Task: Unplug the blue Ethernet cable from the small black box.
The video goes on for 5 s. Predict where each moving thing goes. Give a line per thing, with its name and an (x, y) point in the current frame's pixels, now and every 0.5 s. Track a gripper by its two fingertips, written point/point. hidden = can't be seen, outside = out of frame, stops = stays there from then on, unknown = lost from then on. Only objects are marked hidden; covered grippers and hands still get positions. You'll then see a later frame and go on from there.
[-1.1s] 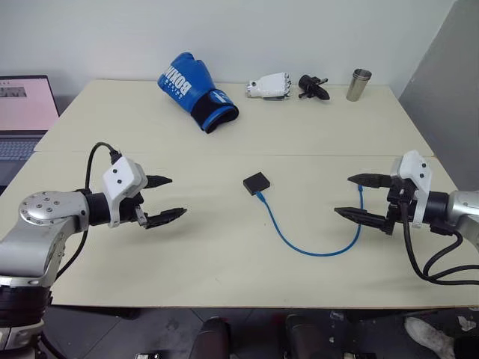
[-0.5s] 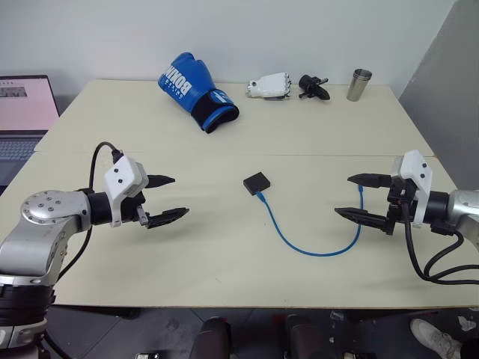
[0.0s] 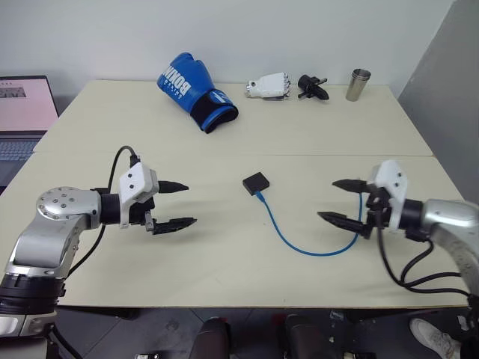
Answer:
small black box: (257, 183) (257, 183) (257, 183) (255, 174) (240, 177) (230, 180) (231, 180) (232, 182) (234, 184) stops
blue Ethernet cable: (314, 228) (314, 228) (315, 228) (328, 219) (329, 208) (326, 204) (325, 205) (325, 206) (325, 207) stops
left gripper: (189, 188)/(198, 220) (198, 191)/(204, 224) (199, 191)/(205, 222) (206, 188)/(213, 211) (223, 184)/(228, 195) (232, 181)/(236, 188) (233, 182)/(237, 188) (234, 185)/(238, 190) (236, 187)/(239, 194) (238, 190)/(240, 197) (238, 192)/(240, 198)
right gripper: (332, 183)/(317, 213) (272, 198)/(254, 208) (266, 194)/(257, 199) (269, 182)/(267, 186) (261, 179)/(260, 185) (252, 181)/(253, 188) (251, 182)/(252, 192) (251, 185)/(250, 198) (250, 186)/(248, 200) (249, 187)/(245, 201) (249, 190)/(245, 201)

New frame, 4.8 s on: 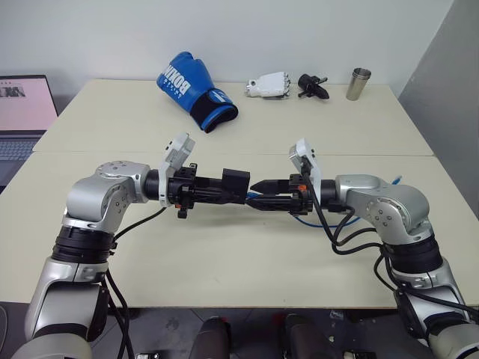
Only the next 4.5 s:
small black box: (236, 186) (236, 188) (233, 189) (208, 172) (200, 155) (181, 162) (170, 169) stops
blue Ethernet cable: (325, 209) (322, 212) (322, 217) (332, 206) (340, 201) stops
left gripper: (238, 191)/(240, 197) (238, 193)/(240, 200) (235, 193)/(237, 199) (212, 175)/(215, 181) (203, 156)/(208, 162) (182, 160)/(188, 164) (170, 165)/(178, 169) (164, 168)/(179, 175) (154, 165)/(176, 177) (157, 157)/(178, 175)
right gripper: (249, 188)/(245, 201) (250, 194)/(246, 201) (257, 198)/(255, 202) (283, 168)/(281, 172) (291, 147)/(276, 157) (268, 163)/(254, 183) (260, 172)/(247, 195) (261, 170)/(249, 192) (271, 166)/(258, 189) (308, 162)/(295, 187)

